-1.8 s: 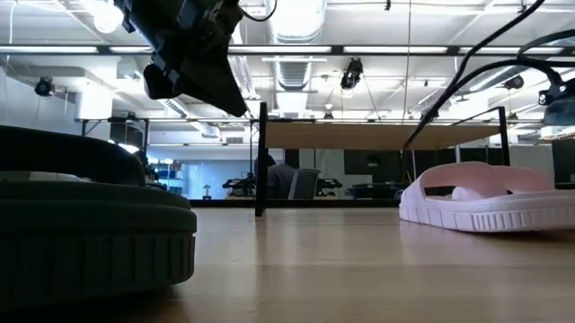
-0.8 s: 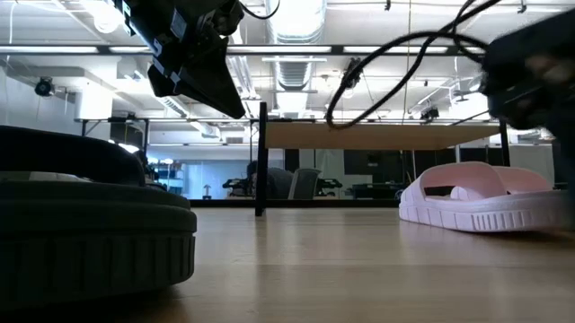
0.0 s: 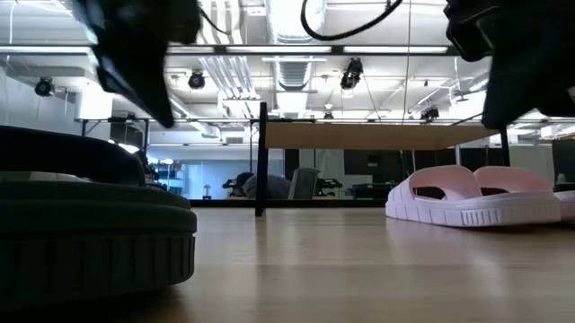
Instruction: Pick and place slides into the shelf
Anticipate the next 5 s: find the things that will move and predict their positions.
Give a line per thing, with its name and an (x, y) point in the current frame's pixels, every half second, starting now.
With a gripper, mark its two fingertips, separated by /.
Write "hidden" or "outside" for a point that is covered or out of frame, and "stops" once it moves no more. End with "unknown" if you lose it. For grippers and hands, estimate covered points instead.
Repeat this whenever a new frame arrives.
robot's left gripper: (167, 123)/(168, 122) (60, 110)/(53, 97) outside outside outside outside outside outside outside outside outside
robot's right gripper: (487, 125)/(487, 126) (468, 104)/(482, 125) (455, 68)/(471, 106) (456, 66)/(469, 104) (424, 68)/(438, 104) (426, 71)/(440, 106) (459, 72)/(471, 111) (458, 70)/(475, 109) (450, 71)/(469, 109) stops

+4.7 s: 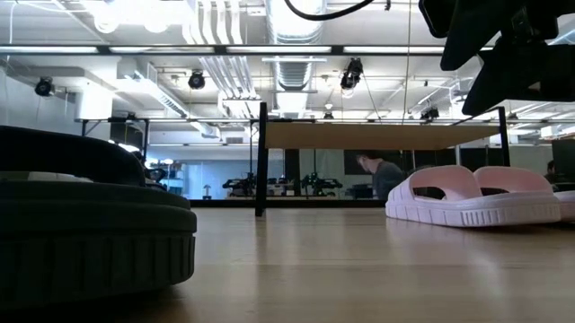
robot's right gripper: (451, 71)/(468, 109) (451, 71)/(468, 109) (479, 62)/(504, 105) outside/(463, 23) outside outside outside/(374, 17) outside/(284, 12) outside/(265, 24) outside/(259, 12) outside

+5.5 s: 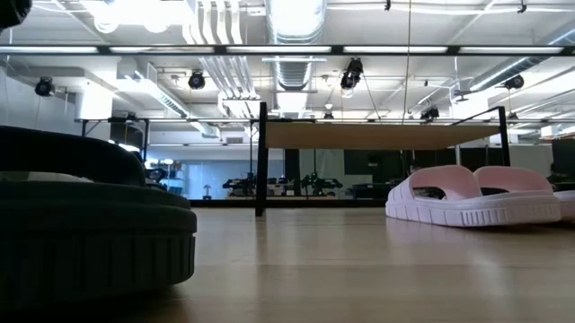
robot's right gripper: outside outside (277, 21)/(294, 37) (313, 52)/(330, 55) (325, 71)/(337, 68) (321, 73)/(332, 67) (323, 75)/(333, 69) (330, 79)/(339, 75) (333, 75)/(344, 73) (338, 76)/(351, 76) (338, 76)/(351, 76)

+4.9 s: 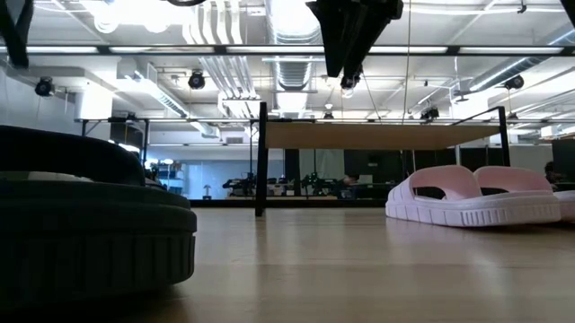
white slide sandal: (45, 190) (45, 190) (45, 190) (45, 190) (93, 109) (223, 39) (307, 30) (341, 40) (370, 80) (362, 101) (367, 107)
robot's left gripper: outside outside outside outside (48, 37)/(48, 37) (243, 14)/(243, 14) (312, 13)/(312, 13) (337, 28)/(337, 28) (367, 65)/(367, 65) (362, 87)/(362, 87) (367, 92)/(370, 96)
robot's right gripper: (338, 76)/(351, 76) (338, 76)/(352, 76) (338, 76)/(351, 76) (339, 60)/(350, 61) outside outside/(466, 9) (466, 2)/(470, 15) outside/(478, 5) (476, 1)/(480, 13) (477, 16)/(481, 28) (478, 21)/(482, 32)

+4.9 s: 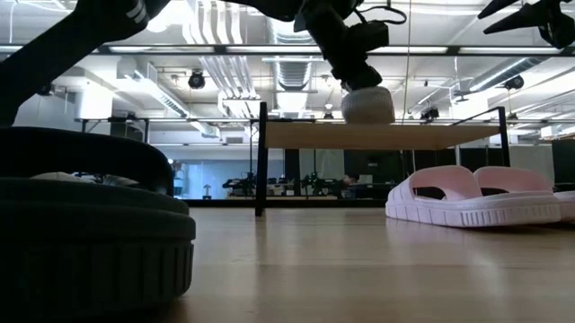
white slide sandal: (367, 107) (363, 109) (361, 110) (349, 111) (336, 112) (333, 114) (348, 115) (361, 115) stops
robot's left gripper: (367, 91)/(369, 94) (361, 97)/(366, 104) (347, 87)/(352, 93) (334, 87)/(339, 90) (310, 80)/(310, 80) (301, 118)/(301, 118) (332, 124)/(332, 124) (324, 119)/(324, 119) (286, 88)/(286, 88) (179, 90)/(177, 89) (71, 100)/(55, 96)
robot's right gripper: (478, 20)/(482, 32) (478, 21)/(483, 33) (481, 23)/(485, 34) (481, 23)/(485, 34) (481, 24)/(485, 35) (482, 26)/(486, 36) (482, 27)/(486, 36) (482, 26)/(486, 35) (469, 12)/(472, 21) (463, 17)/(467, 25) (468, 25)/(470, 32)

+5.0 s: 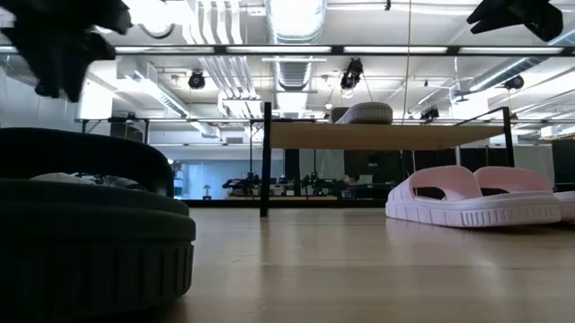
white slide sandal: (56, 192) (56, 192) (56, 192) (59, 191) (108, 154) (186, 92) (261, 56) (282, 76) (291, 85) (301, 92) (315, 100)
robot's left gripper: (71, 100)/(55, 96) (32, 129)/(5, 131) (38, 164)/(13, 172) (65, 188)/(48, 200) (74, 177)/(73, 177) (174, 67)/(174, 67) (272, 59)/(272, 59) (294, 95)/(294, 95) (306, 91)/(306, 91) (307, 93)/(310, 94) (301, 100)/(307, 101)
robot's right gripper: (468, 25)/(470, 32) (471, 32)/(475, 38) (471, 32)/(474, 38) (471, 32)/(475, 38) (471, 32)/(474, 38) (471, 32)/(474, 38) (472, 37)/(475, 43) stops

